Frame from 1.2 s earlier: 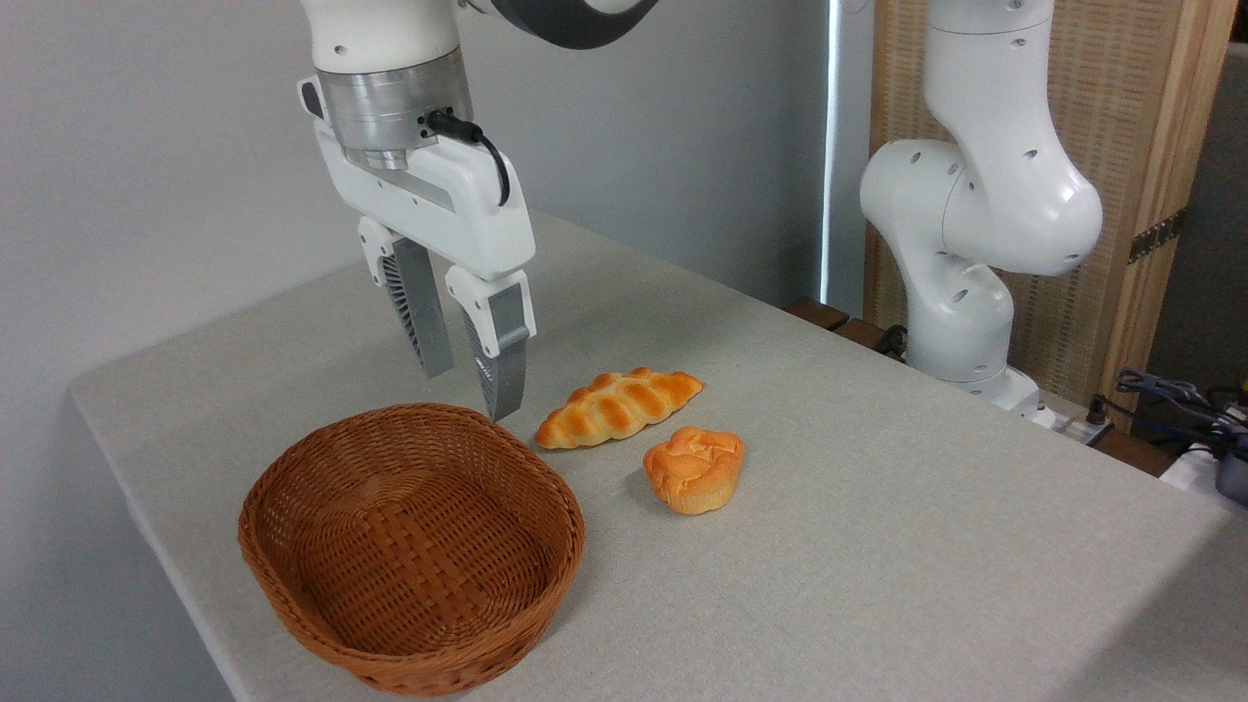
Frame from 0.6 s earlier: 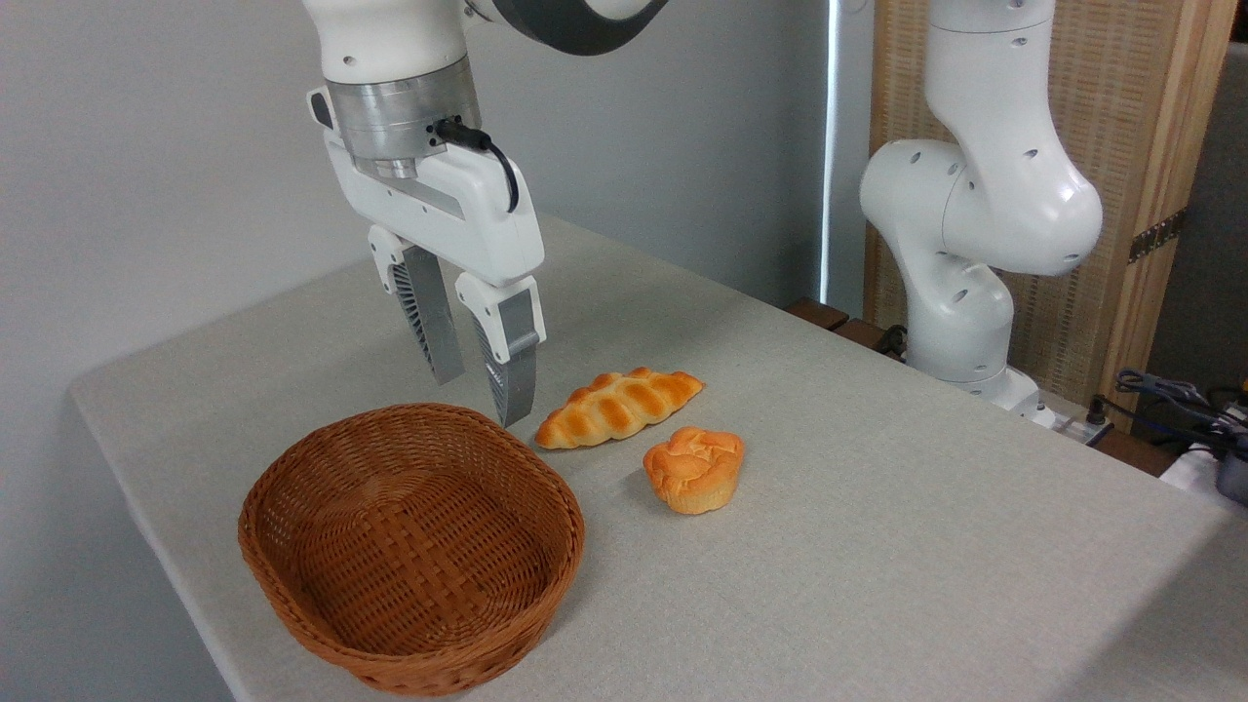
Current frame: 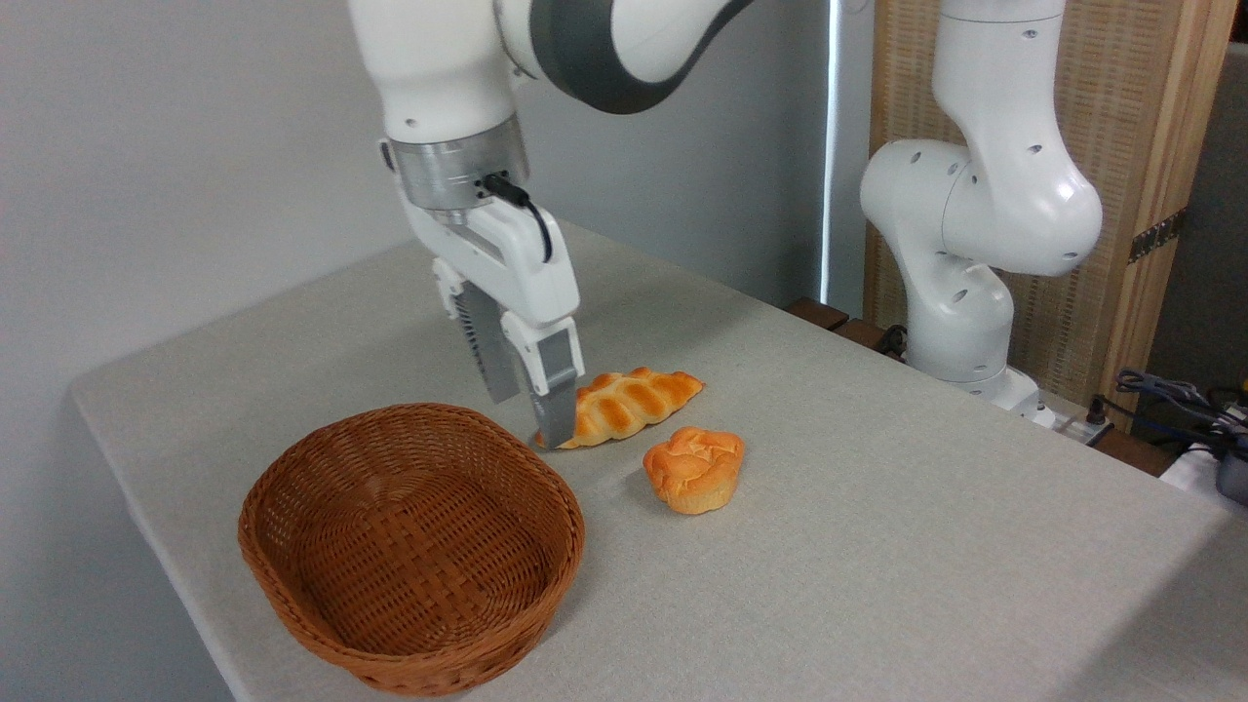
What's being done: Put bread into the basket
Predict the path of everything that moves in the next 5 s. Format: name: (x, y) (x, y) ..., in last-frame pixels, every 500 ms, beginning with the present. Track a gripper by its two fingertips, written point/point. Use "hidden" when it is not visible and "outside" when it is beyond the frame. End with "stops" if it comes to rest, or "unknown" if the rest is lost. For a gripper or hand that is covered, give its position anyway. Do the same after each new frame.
round orange bread bun: (694, 470) (694, 470) (694, 470) (694, 470) (696, 470) (700, 469) (703, 468) (655, 460) (594, 449) (533, 439) (463, 474)
robot gripper: (505, 398)/(558, 441) (632, 396)/(677, 443) (644, 415)/(688, 461) (656, 433)/(699, 480) (666, 444)/(707, 488) (673, 451)/(712, 490) (681, 457)/(717, 491) (633, 446)/(666, 478) (570, 431)/(602, 461) (508, 416)/(537, 444) (438, 452)/(470, 478)

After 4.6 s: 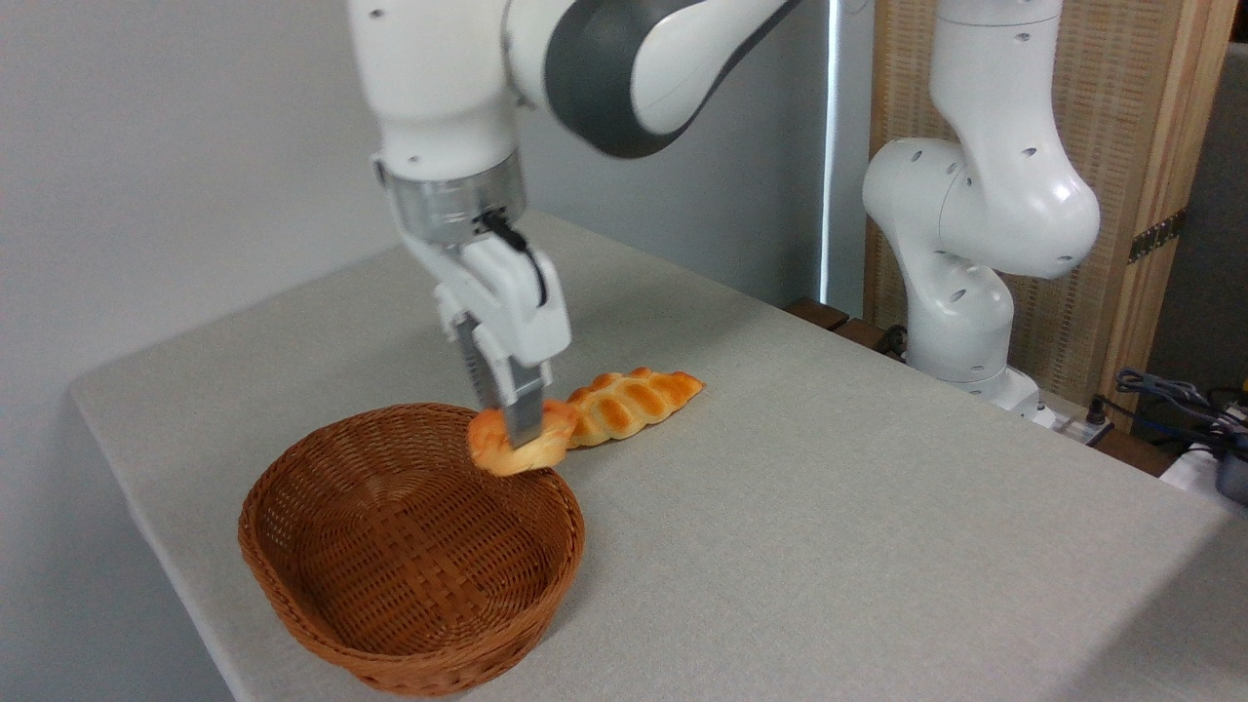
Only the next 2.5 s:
round orange bread bun: (521, 437) (449, 484) (443, 476) (456, 497) stops
robot gripper: (495, 413)/(525, 441) (423, 462)/(456, 487) (415, 458)/(449, 482) (396, 443)/(454, 487) (444, 394)/(506, 434) (482, 355)/(548, 392)

